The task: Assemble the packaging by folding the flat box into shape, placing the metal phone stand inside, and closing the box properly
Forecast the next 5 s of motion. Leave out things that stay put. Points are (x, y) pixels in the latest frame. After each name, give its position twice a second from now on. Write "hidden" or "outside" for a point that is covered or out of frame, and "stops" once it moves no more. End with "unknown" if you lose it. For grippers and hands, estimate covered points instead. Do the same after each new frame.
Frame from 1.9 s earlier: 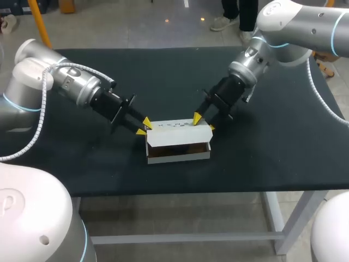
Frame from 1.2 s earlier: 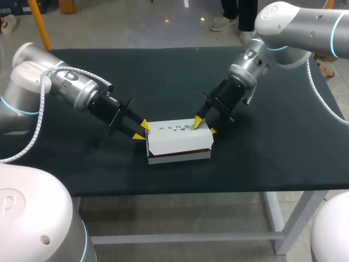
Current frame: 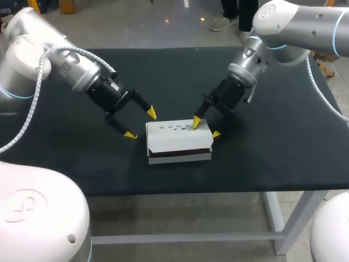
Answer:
robot's left gripper: (142, 125) (147, 122) (150, 118) (156, 125) (159, 125) (160, 132) (163, 138) (165, 139) (166, 139) stops

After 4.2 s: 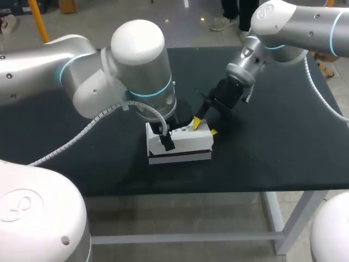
robot's left gripper: (167, 138) (167, 139) (169, 138) (169, 139) (169, 140) (168, 142) (169, 144) stops
robot's right gripper: (204, 132) (204, 132) (204, 132) (204, 132) (206, 133) (208, 133) (210, 133) (212, 131) (212, 134) (211, 139) (211, 141)

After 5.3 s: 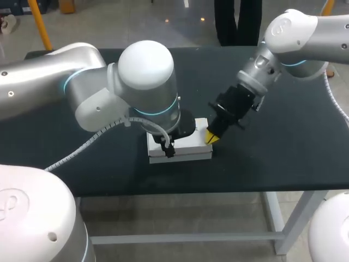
robot's left gripper: (168, 144) (157, 138) (157, 143) (157, 146) (157, 148) (158, 146) (157, 148) (159, 145) (164, 142) (167, 144) (175, 151)
robot's right gripper: (210, 141) (209, 141) (209, 141) (209, 143) (209, 145) (209, 144) (209, 146) (210, 144) (221, 130) (235, 126) (247, 124)

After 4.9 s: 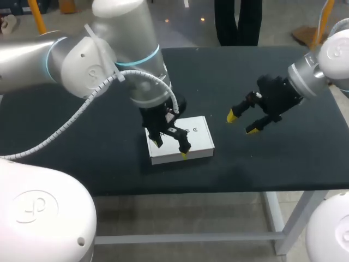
white cardboard box: (180, 141) (180, 141) (180, 141) (180, 141) (180, 141) (179, 140) (178, 134) (178, 127) (175, 117) (172, 106) (169, 95)
robot's left gripper: (171, 147) (185, 165) (187, 169) (190, 173) (188, 169) (185, 161) (183, 152) (183, 144) (180, 133) (175, 120) (172, 109)
robot's right gripper: (241, 125) (265, 116) (266, 115) (268, 107) (271, 104) stops

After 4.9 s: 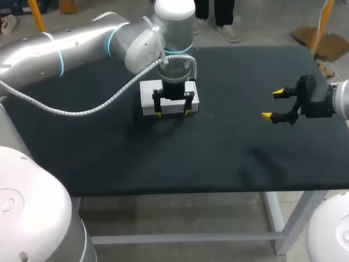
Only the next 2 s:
white cardboard box: (169, 97) (167, 86) (165, 76) (164, 71) (164, 71)
robot's left gripper: (172, 111) (169, 99) (166, 89) (165, 84) (160, 85)

